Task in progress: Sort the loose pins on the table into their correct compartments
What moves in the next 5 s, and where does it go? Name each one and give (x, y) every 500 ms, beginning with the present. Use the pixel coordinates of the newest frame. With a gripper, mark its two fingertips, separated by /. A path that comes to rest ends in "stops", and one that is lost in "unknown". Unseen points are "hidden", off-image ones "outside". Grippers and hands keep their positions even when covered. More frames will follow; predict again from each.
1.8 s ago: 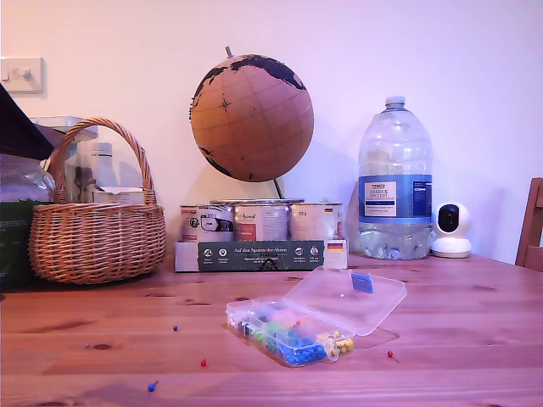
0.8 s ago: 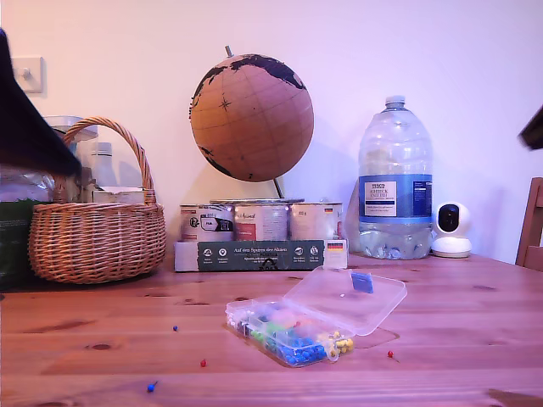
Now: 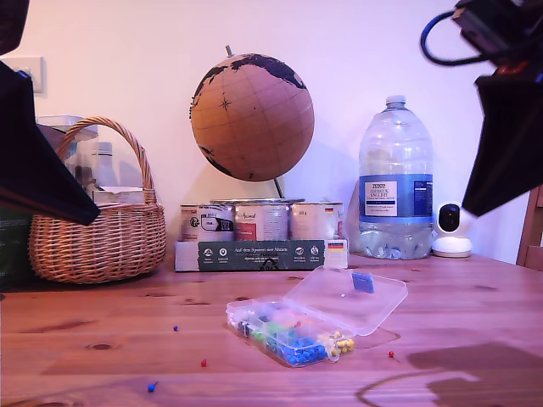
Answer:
robot's left gripper: (95, 222)/(95, 222) (101, 214)/(101, 214) stops
robot's right gripper: (472, 214)/(473, 214) (488, 263)/(489, 263) (425, 265)/(435, 266) (398, 294)/(412, 295) (385, 310)/(398, 311) (384, 335)/(398, 335) (381, 342)/(395, 341) (380, 345)/(394, 344) (384, 358)/(397, 358) (381, 357)/(395, 356) (385, 357)/(391, 357)

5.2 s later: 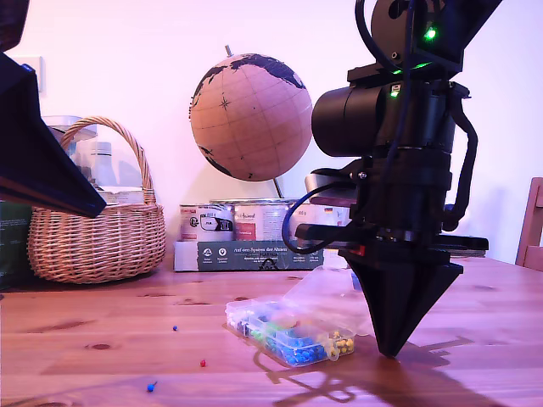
red pin: (391, 355) (402, 360) (376, 316) (317, 284) (314, 311) (317, 314) hidden hidden hidden hidden hidden
robot's left gripper: (101, 215)/(101, 215) (101, 215)/(101, 215) (101, 215)/(101, 215) (101, 215)/(101, 215) (98, 218)/(98, 218) (98, 218)/(98, 218) (98, 218)/(98, 218) (99, 213)/(100, 213) (114, 198)/(114, 198) (116, 215)/(115, 216) (112, 263)/(101, 277)
robot's right gripper: (387, 357)/(388, 357) (400, 361)/(401, 361) (372, 315)/(374, 315) (310, 280)/(311, 280) (309, 315)/(311, 315) (312, 314)/(314, 314) (312, 314)/(315, 314) (314, 260)/(315, 260) (258, 133)/(259, 134) (309, 138)/(310, 138) (380, 170)/(381, 171)

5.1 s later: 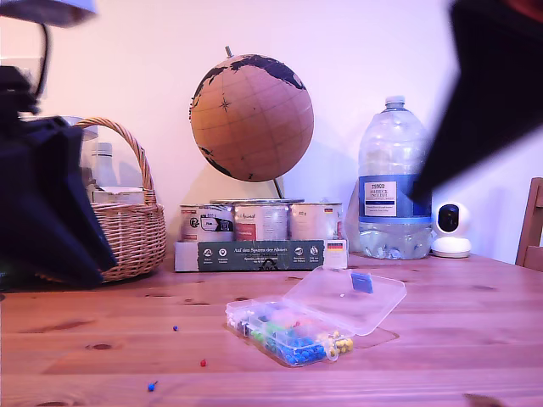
robot's left gripper: (109, 270)/(100, 283) (175, 238)/(191, 231) (136, 314)/(159, 309) (128, 364)/(153, 362) (156, 365)/(179, 362) (140, 380)/(164, 379) (145, 387)/(168, 386) (144, 391)/(164, 391) (151, 391)/(160, 391) (162, 388)/(164, 388) (217, 342)/(218, 342)
robot's right gripper: (414, 200)/(414, 200) (429, 189)/(429, 189) (472, 143)/(473, 143) (474, 127)/(475, 127) (473, 125)/(473, 125) (473, 122)/(473, 122) (474, 111)/(474, 111) stops

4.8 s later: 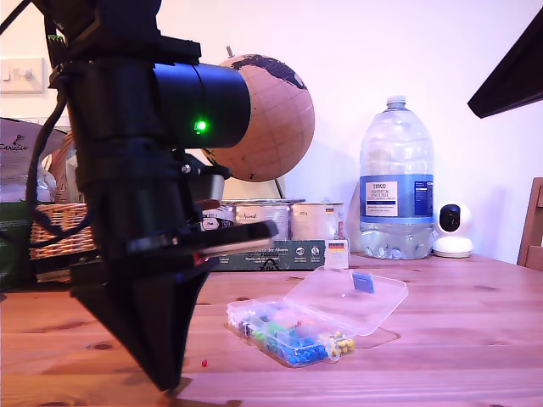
robot's left gripper: (172, 387)/(173, 387) (264, 291)/(265, 291) (293, 278)/(294, 277) (303, 302)/(304, 301) (305, 330)/(306, 329) (310, 328)/(311, 327) (308, 327)/(312, 326) (298, 267)/(299, 267) (180, 273)/(180, 274) (178, 263)/(175, 265) (174, 263)/(166, 268)
robot's right gripper: (473, 111)/(473, 111) (472, 107)/(472, 107) (471, 107)/(472, 107) (471, 106)/(471, 107) (470, 105)/(470, 105) (470, 105)/(470, 105) (470, 105)/(470, 105) (470, 105)/(470, 105) (469, 104)/(470, 104) (471, 90)/(472, 91) (470, 88)/(471, 89)

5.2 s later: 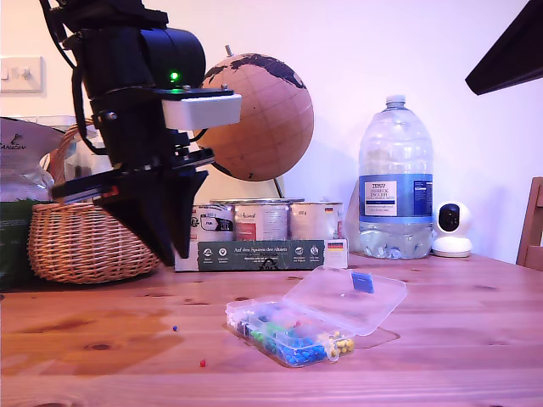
robot's left gripper: (184, 260)/(173, 266) (188, 284)/(178, 291) (183, 306)/(172, 313) (181, 307)/(170, 313) (176, 326)/(165, 333) (180, 326)/(169, 333) (177, 329)/(172, 332) (175, 331)/(174, 331) (173, 330)/(172, 330) (173, 303)/(172, 303) (213, 280)/(213, 281)
robot's right gripper: (470, 89)/(471, 89) (470, 89)/(471, 89) (470, 89)/(471, 89) (470, 89)/(471, 89) (470, 89)/(471, 89) (470, 89)/(471, 89) (470, 89)/(471, 89) (470, 89)/(471, 89) (470, 89)/(471, 89) (474, 76)/(474, 76) (472, 74)/(472, 74)

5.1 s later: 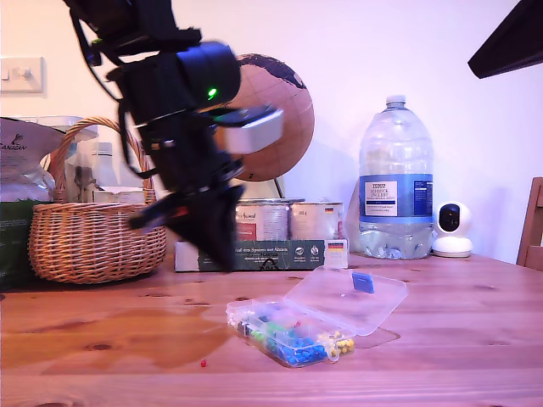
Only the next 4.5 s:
dark blue pin: hidden hidden hidden (276, 285) (273, 299) (272, 297) (271, 296) (269, 307) (267, 319) (267, 319)
robot's left gripper: (229, 274)/(229, 274) (273, 253)/(273, 254) (279, 276)/(278, 276) (279, 277)/(279, 278) (276, 301)/(276, 302) (277, 297)/(276, 298) (272, 296)/(271, 297) (273, 295)/(273, 296) (269, 298)/(269, 298) (275, 217)/(276, 217)

